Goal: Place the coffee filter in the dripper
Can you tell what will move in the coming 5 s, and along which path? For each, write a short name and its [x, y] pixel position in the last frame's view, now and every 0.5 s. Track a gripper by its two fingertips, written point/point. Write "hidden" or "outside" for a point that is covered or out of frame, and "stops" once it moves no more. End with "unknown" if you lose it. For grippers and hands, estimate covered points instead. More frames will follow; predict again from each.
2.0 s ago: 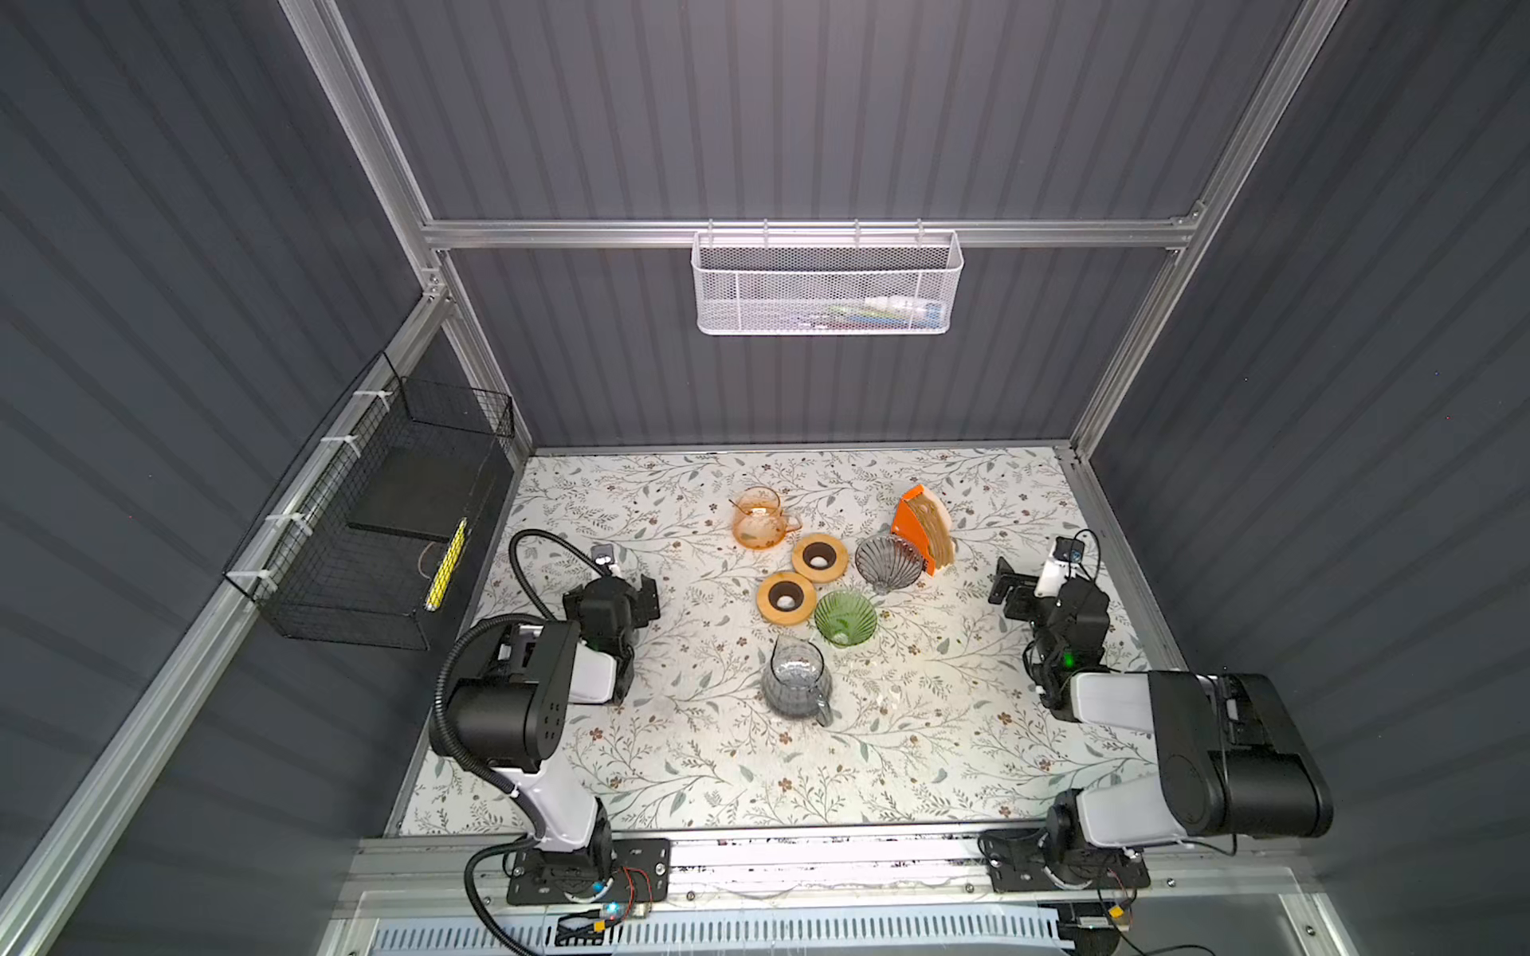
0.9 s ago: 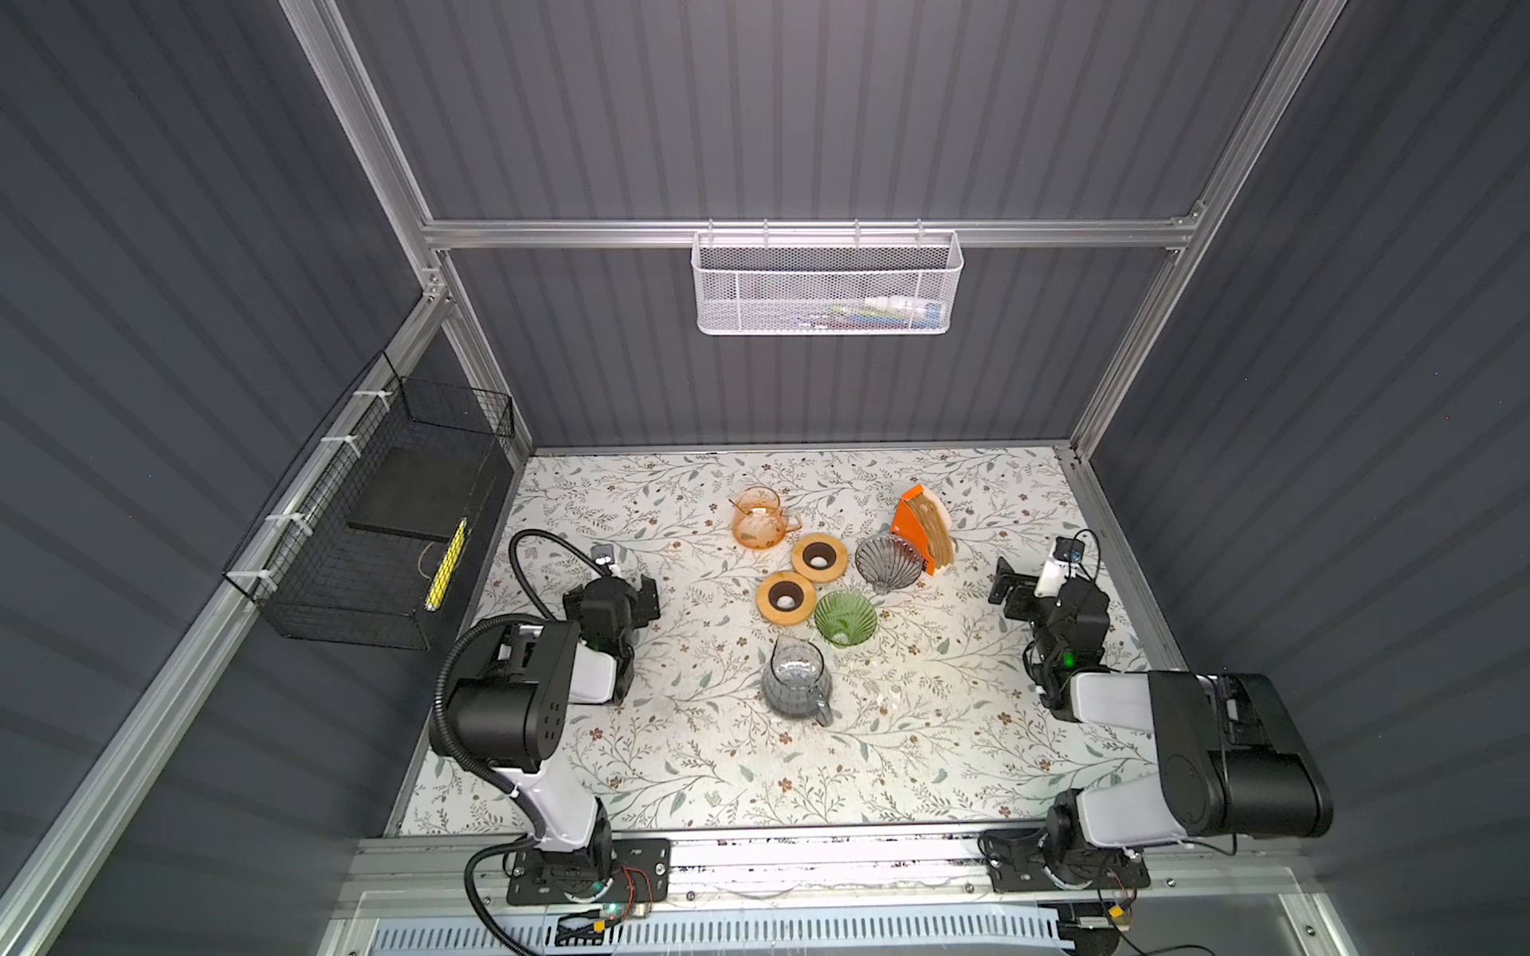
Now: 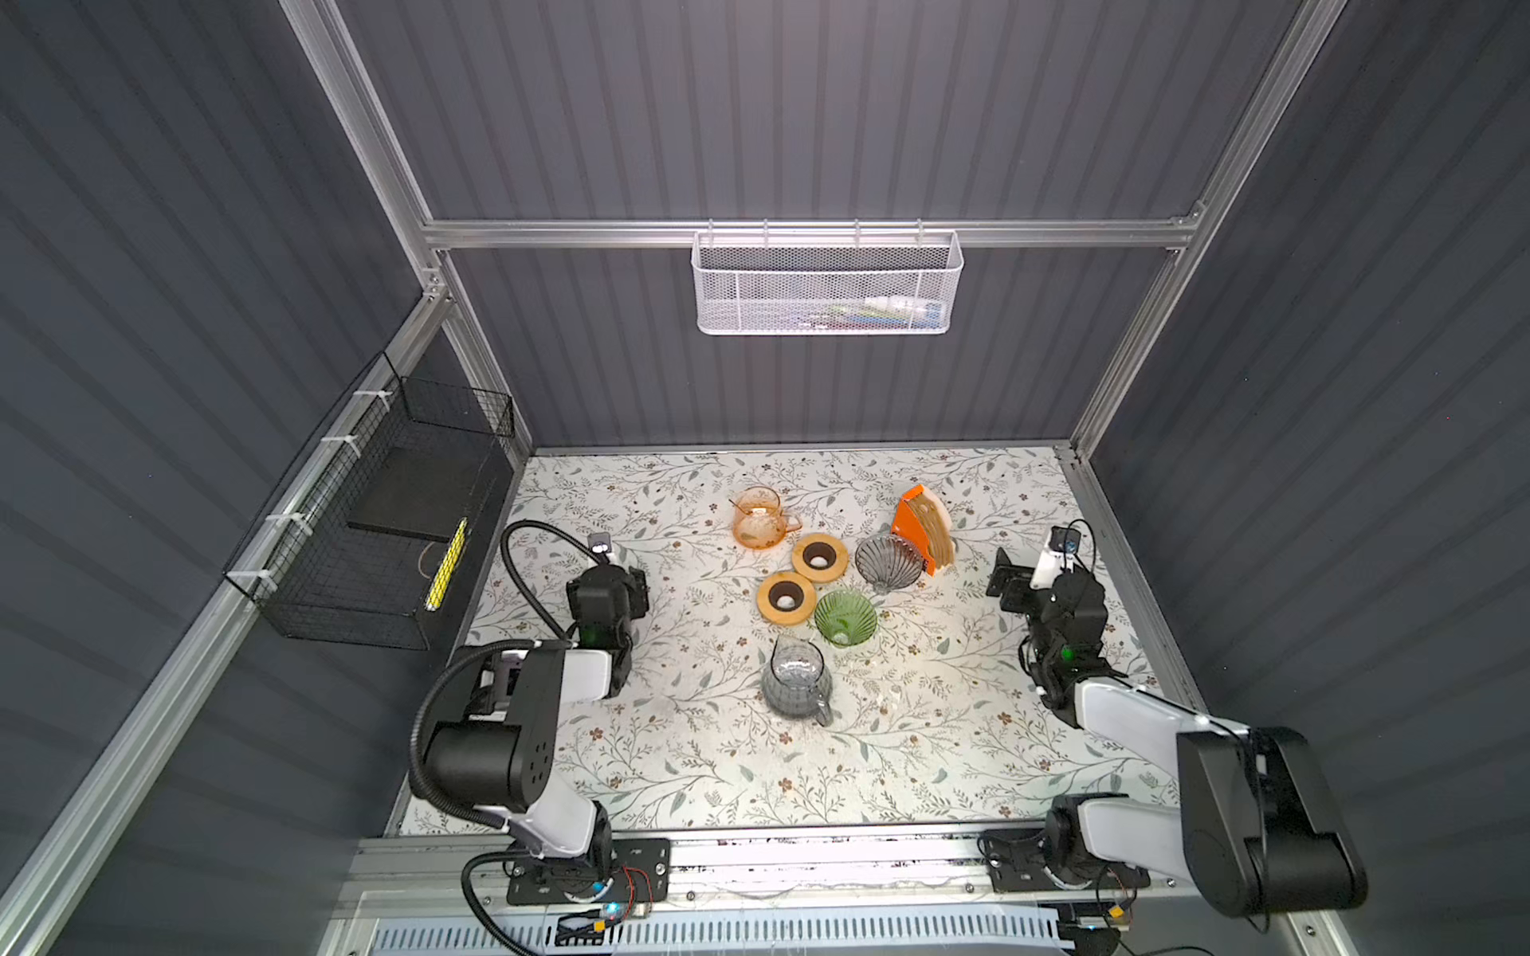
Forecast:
robot's left gripper: [588, 577]/[630, 570] [626, 516]/[662, 511] [653, 542]/[685, 533] [658, 548]/[690, 539] stops
robot's right gripper: [1000, 551]/[1057, 558] [929, 479]/[978, 471] [821, 491]/[846, 481] [793, 502]/[813, 495] [775, 511]/[795, 505] [769, 519]/[788, 513] [760, 536]/[778, 529] stops

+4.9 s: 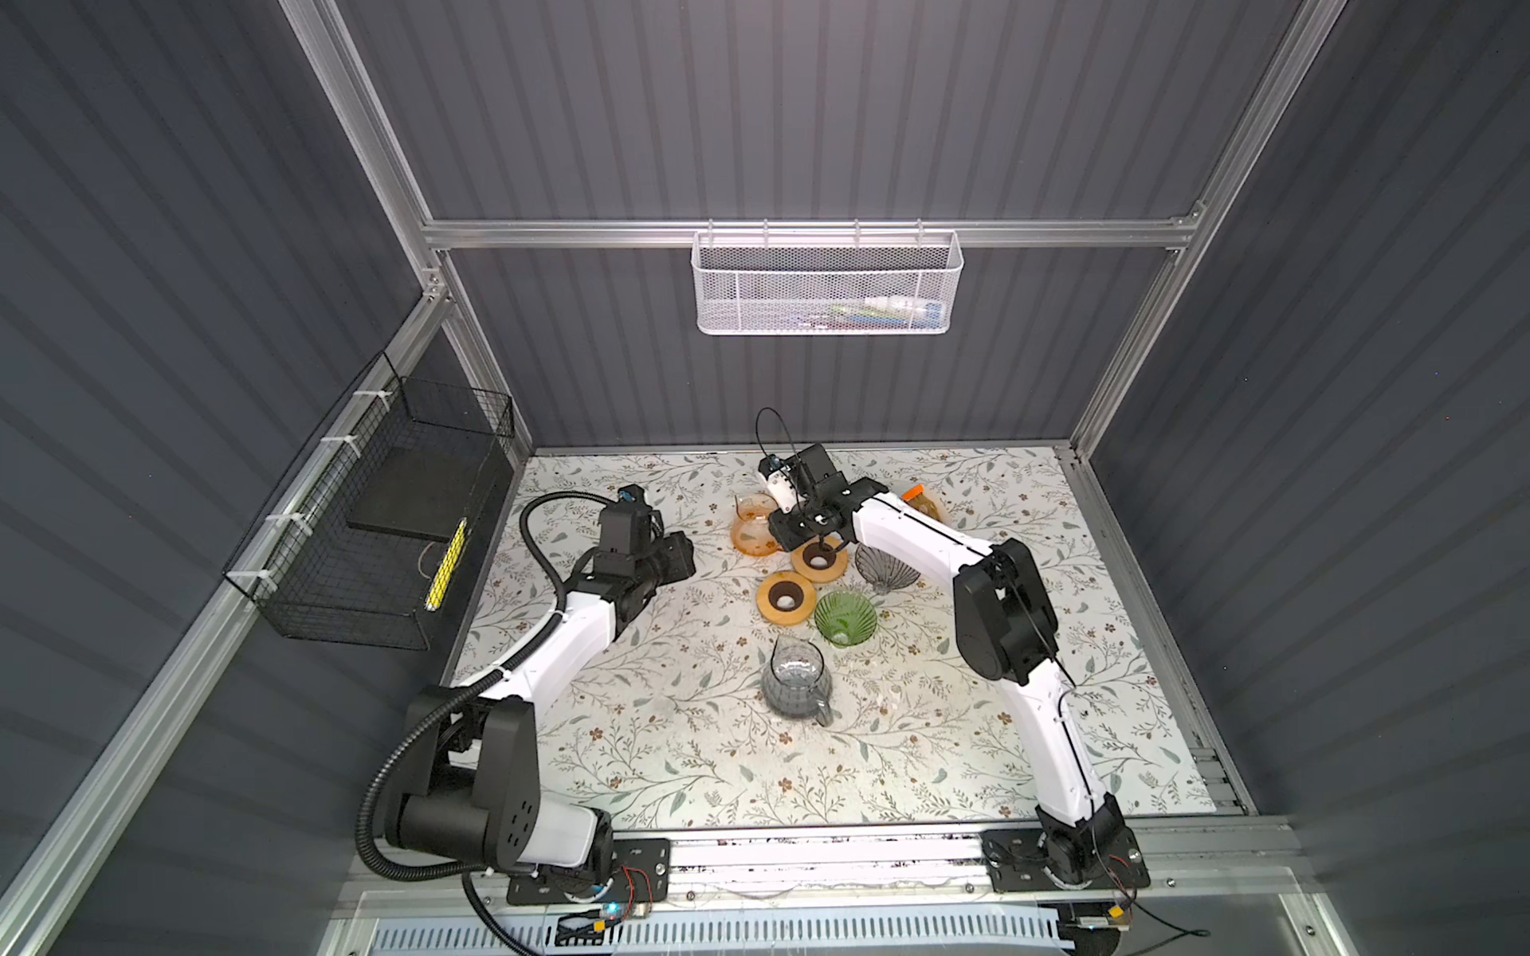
orange glass pitcher: [758, 526] [758, 526] [759, 525] [760, 523] [763, 516] [758, 504] [751, 547] [729, 591] [718, 649] [708, 703] [702, 727]
robot's left gripper: [661, 554]/[691, 545] [661, 554]/[691, 545] [661, 555]/[691, 547] [660, 557]/[691, 548] [659, 557]/[690, 549] [655, 563]/[686, 554] [636, 575]/[669, 565] [616, 598]/[651, 588] [597, 614]/[635, 602] stops
robot's right gripper: [768, 532]/[779, 526] [769, 538]/[781, 531] [770, 543]/[780, 536] [773, 542]/[778, 538] [777, 535]/[782, 531] [777, 525]/[783, 521] [776, 568]/[782, 563] [760, 604]/[766, 598] [747, 676]/[752, 668] [746, 717]/[750, 708] [734, 747]/[737, 738]

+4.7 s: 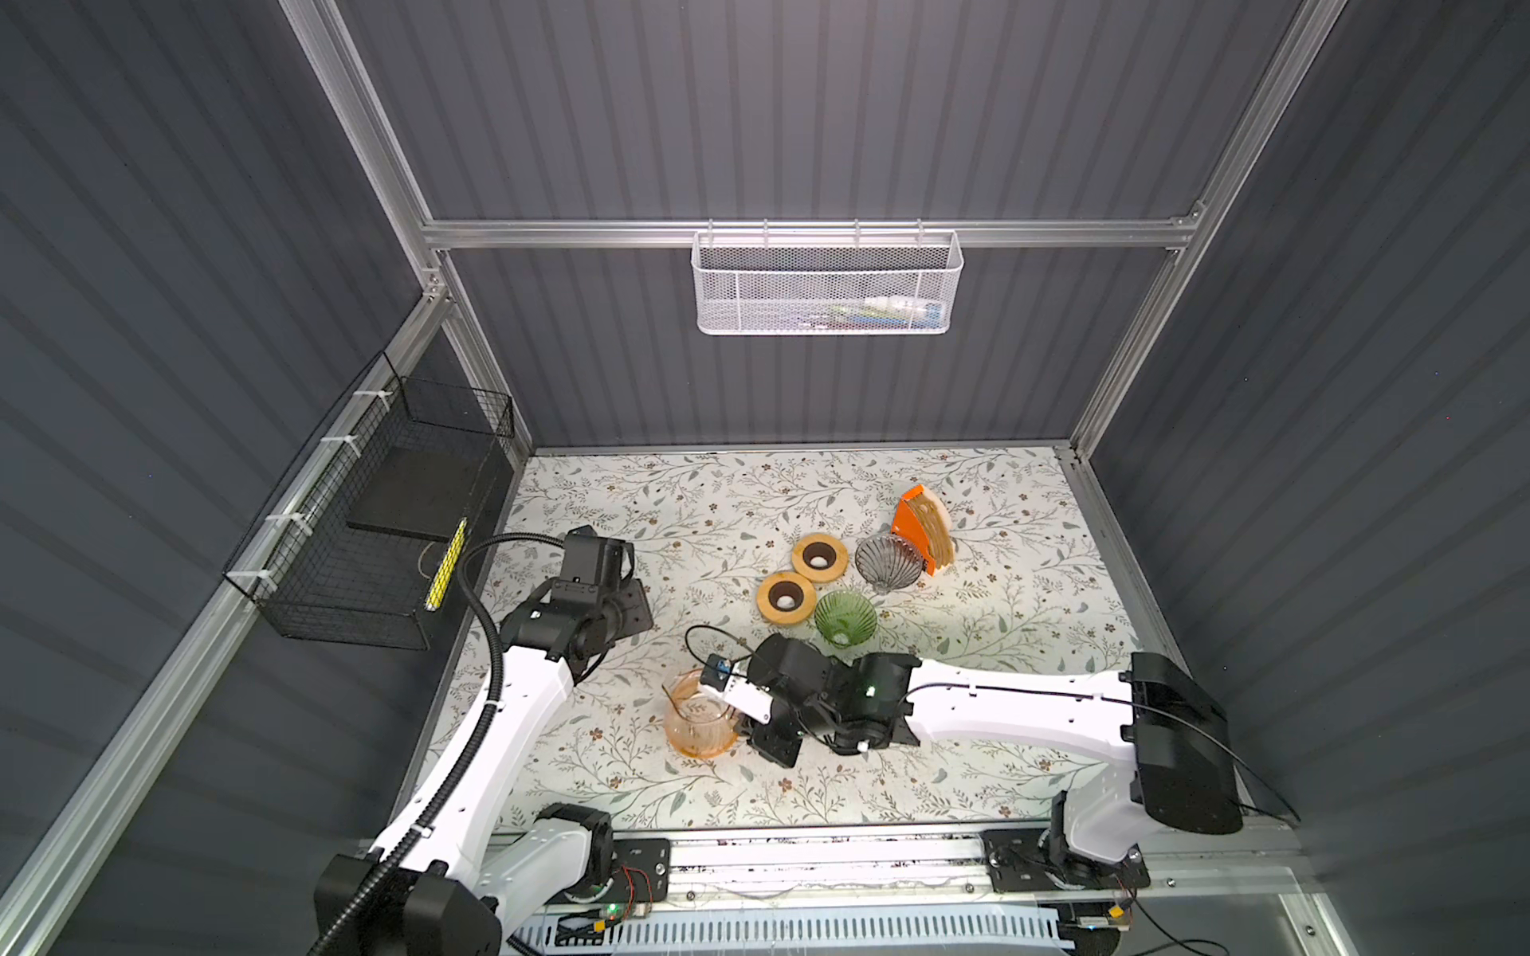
orange glass pitcher: [703, 717] [702, 734] stops
robot's left gripper: [602, 615]/[640, 603] [609, 611]/[646, 600] [609, 609]/[647, 598] [611, 609]/[649, 598] [611, 609]/[649, 598] [611, 609]/[649, 598] [610, 609]/[648, 598] [612, 609]/[650, 598] [618, 582]/[655, 572] [639, 577]/[674, 569] [672, 582]/[702, 576]
robot's right gripper: [737, 729]/[741, 720] [734, 754]/[737, 744] [733, 759]/[735, 750] [732, 757]/[735, 748] [731, 758]/[737, 741] [732, 755]/[739, 735] [730, 750]/[738, 727] [726, 730]/[736, 703] [721, 699]/[734, 671] [750, 657]/[766, 635] [792, 614]/[812, 596]

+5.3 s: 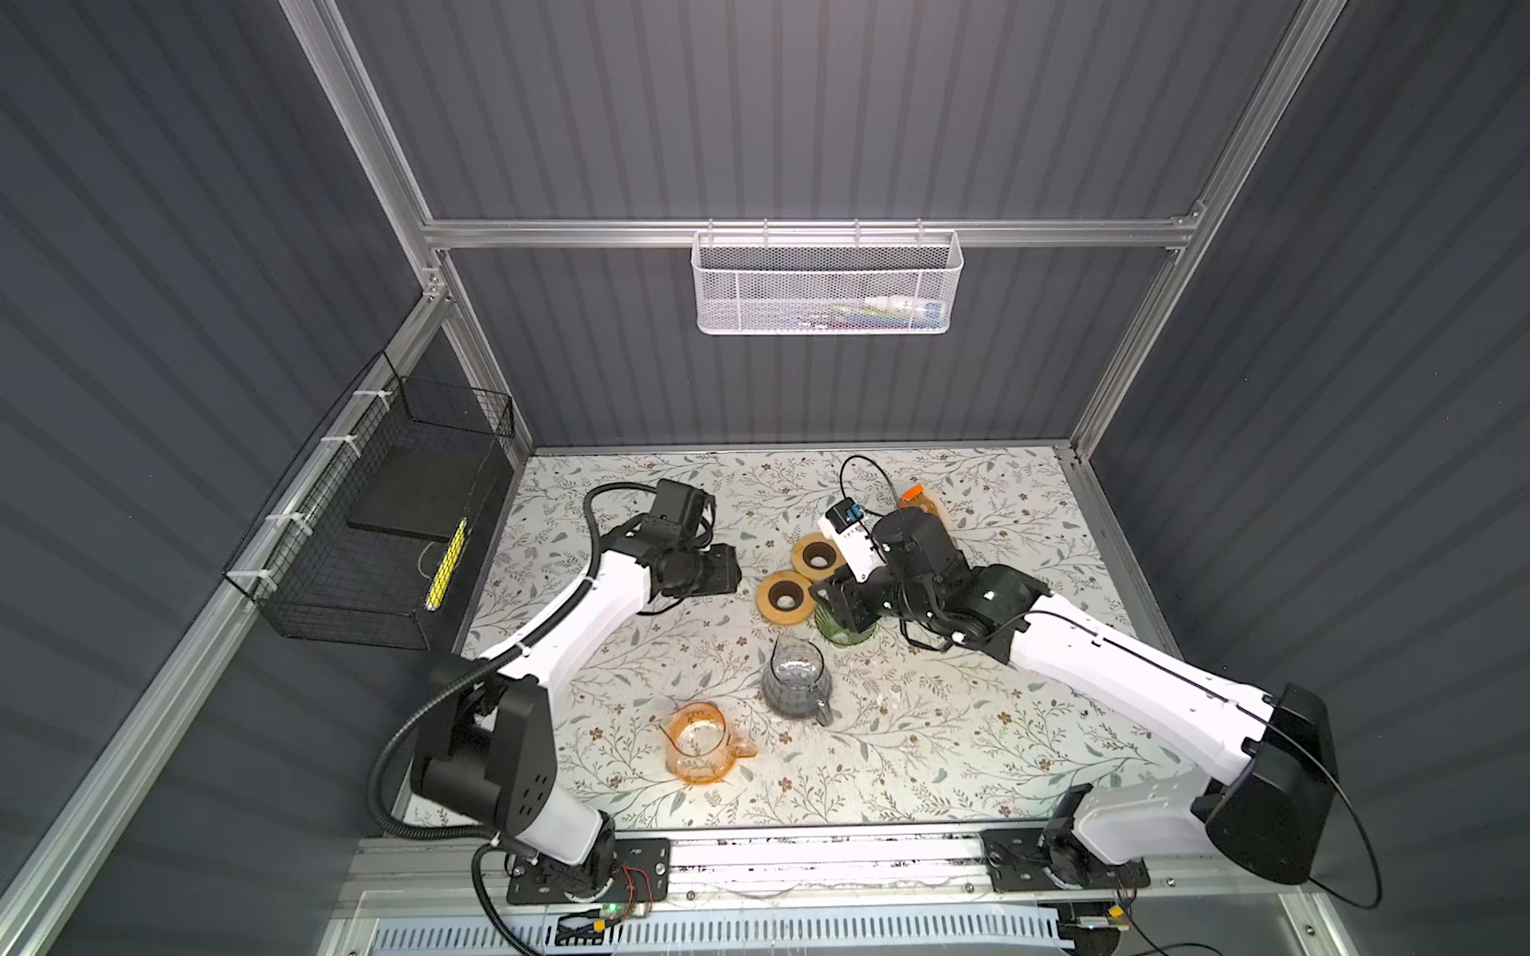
wooden ring holder: [784, 597] [784, 597] [784, 597] [784, 597] [784, 597] [786, 596] [777, 589] [765, 582] [753, 575] [710, 614] [681, 698]
robot's left gripper: [710, 579]/[740, 576] [747, 573]/[778, 574] [747, 588]/[777, 590] [752, 597]/[777, 598] [756, 596]/[778, 597] [760, 599]/[778, 599] [756, 598]/[774, 598] [748, 581]/[766, 581] [725, 572]/[745, 573] [674, 617]/[697, 616] [645, 703]/[669, 701]
robot's right gripper: [810, 592]/[833, 576] [830, 573]/[854, 558] [838, 569]/[862, 555] [839, 571]/[863, 557] [839, 571]/[863, 558] [838, 571]/[863, 558] [839, 575]/[863, 561] [838, 576]/[863, 563] [828, 580]/[851, 565] [820, 585]/[843, 569] [788, 609]/[811, 590]

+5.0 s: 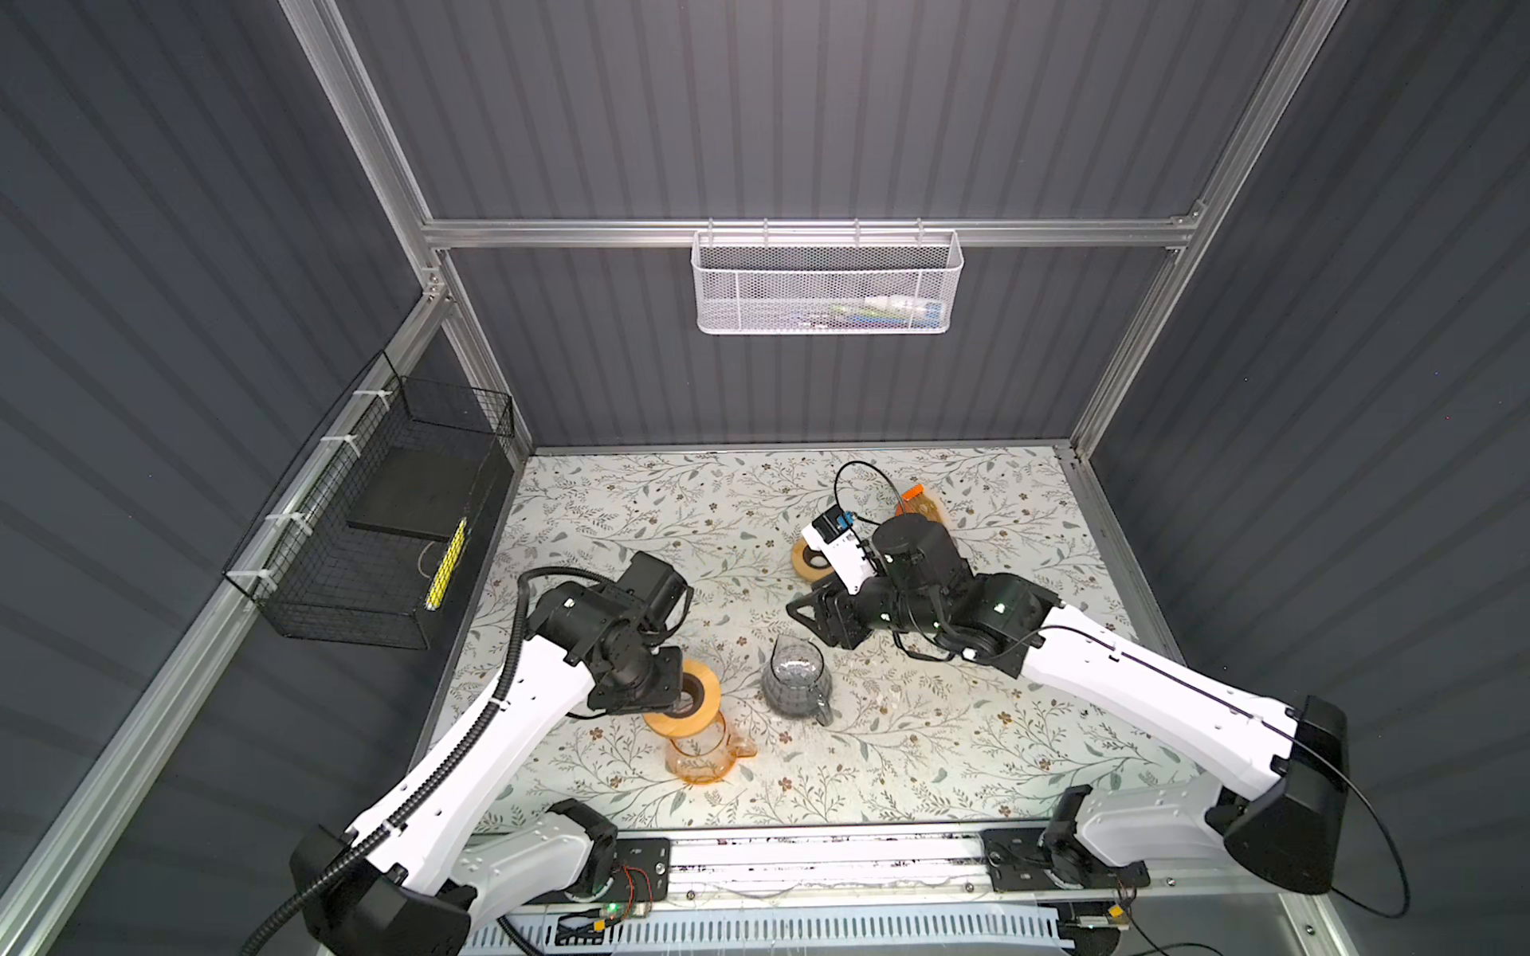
wooden ring holder: [681, 698] [691, 722] stops
robot's left gripper: [645, 703]/[669, 701] [656, 728]/[678, 726] [664, 730]/[685, 727] [664, 731]/[686, 728] [662, 732]/[684, 730] [662, 731]/[686, 728] [661, 731]/[687, 728] [651, 699]/[678, 696] [685, 630]/[710, 628] [719, 595]/[742, 593] [740, 576]/[762, 573]
robot's right gripper: [788, 609]/[811, 590] [782, 601]/[805, 582] [784, 601]/[807, 581] [783, 601]/[807, 580] [784, 601]/[807, 581] [783, 601]/[807, 581] [783, 601]/[807, 580] [782, 598]/[807, 577] [786, 593]/[812, 574] [834, 583]/[861, 572] [907, 581]/[939, 581]

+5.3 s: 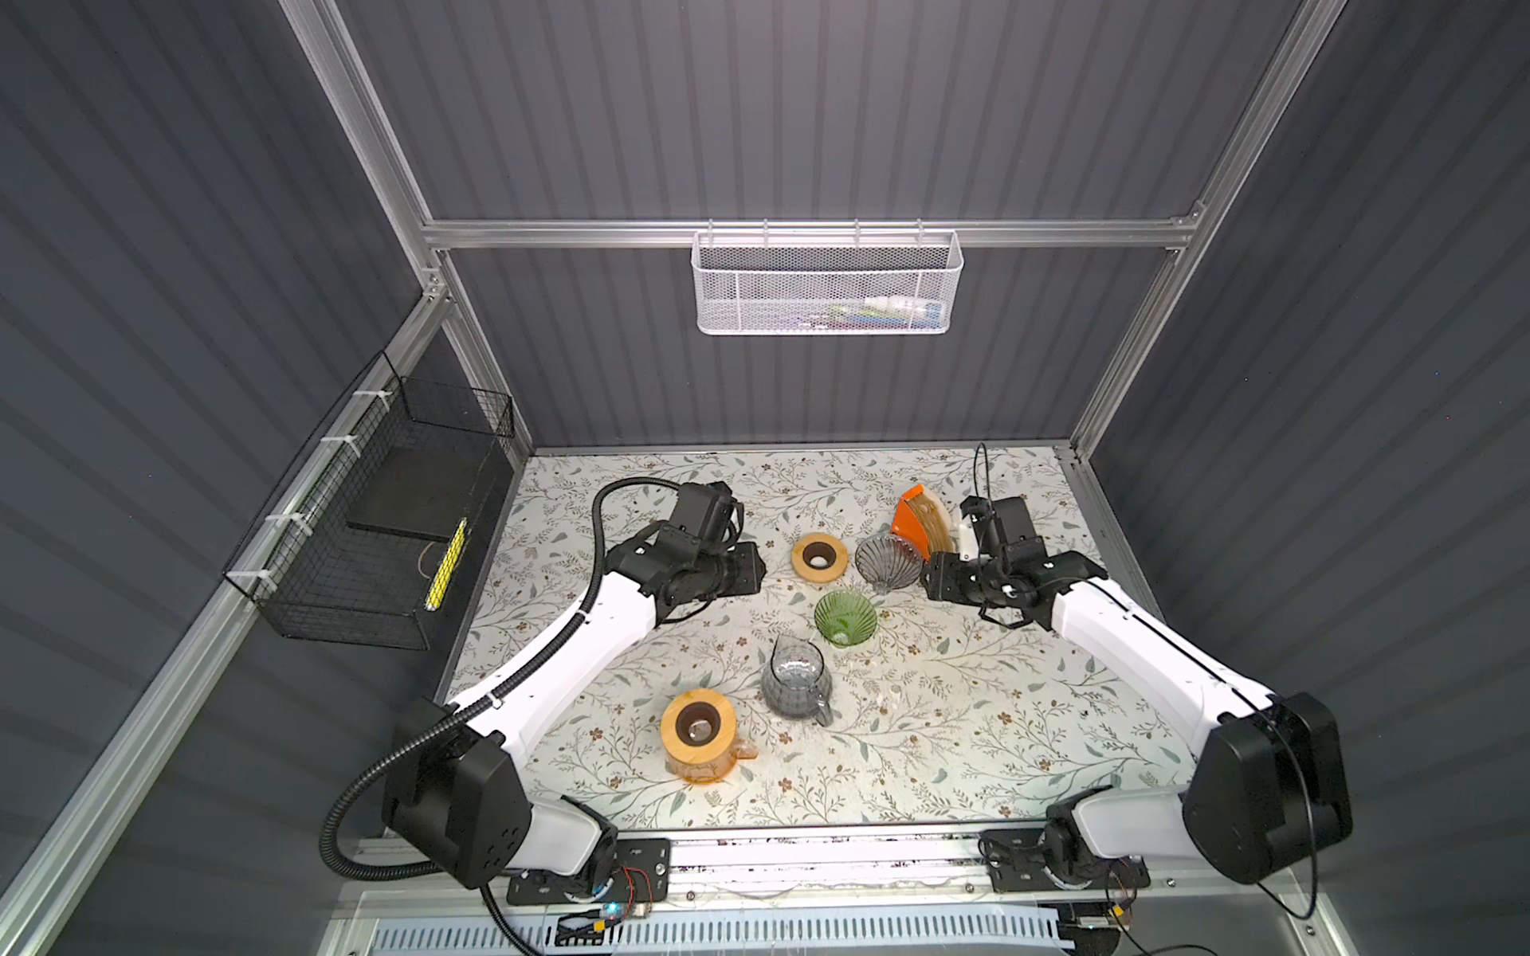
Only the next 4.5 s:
grey ribbed glass dripper: [887, 562] [887, 562] [887, 562] [887, 562] [885, 561] [881, 560] [887, 557] [891, 552] [873, 562] [825, 609]
robot's left gripper: [743, 572]/[765, 569] [745, 569]/[766, 567] [741, 571]/[763, 569] [738, 568]/[760, 567] [736, 570]/[758, 569] [734, 568]/[756, 567] [728, 566]/[750, 564] [727, 570]/[749, 567] [702, 580]/[724, 577] [630, 644]/[653, 636]
robot's right gripper: [922, 578]/[953, 582] [909, 573]/[935, 578] [901, 566]/[923, 571] [899, 563]/[916, 568] [898, 568]/[910, 571] [899, 565]/[902, 566] [905, 563]/[908, 564] [916, 553]/[920, 554] [891, 559]/[895, 560] [836, 602]/[839, 601]

